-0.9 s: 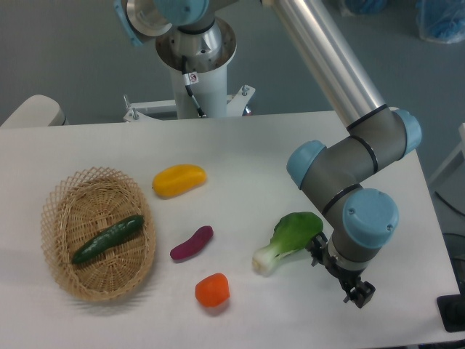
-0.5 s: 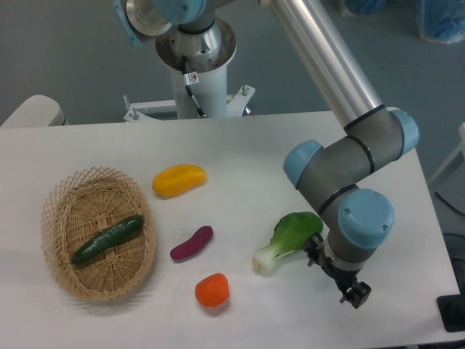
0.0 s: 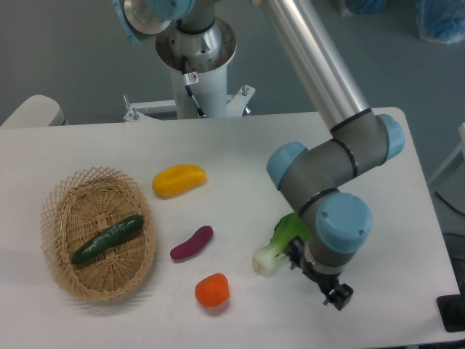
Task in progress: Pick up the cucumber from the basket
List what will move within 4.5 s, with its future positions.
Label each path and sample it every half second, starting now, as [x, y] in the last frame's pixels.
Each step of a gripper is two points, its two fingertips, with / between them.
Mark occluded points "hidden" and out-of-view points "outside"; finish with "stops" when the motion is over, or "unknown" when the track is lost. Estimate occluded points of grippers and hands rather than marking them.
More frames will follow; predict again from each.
green cucumber: [108, 239] [108, 239] [108, 239] [108, 239] [108, 239] [110, 242] [114, 245] [151, 254] [213, 269] [275, 288]
gripper: [329, 302]/[298, 269] [285, 294]/[253, 264] [196, 256]/[166, 229] [142, 242]/[114, 217] [132, 239]/[105, 214] [129, 238]/[119, 230] [129, 237]/[124, 233] [159, 243]/[154, 239] [224, 258]/[218, 254] [296, 284]/[291, 279]

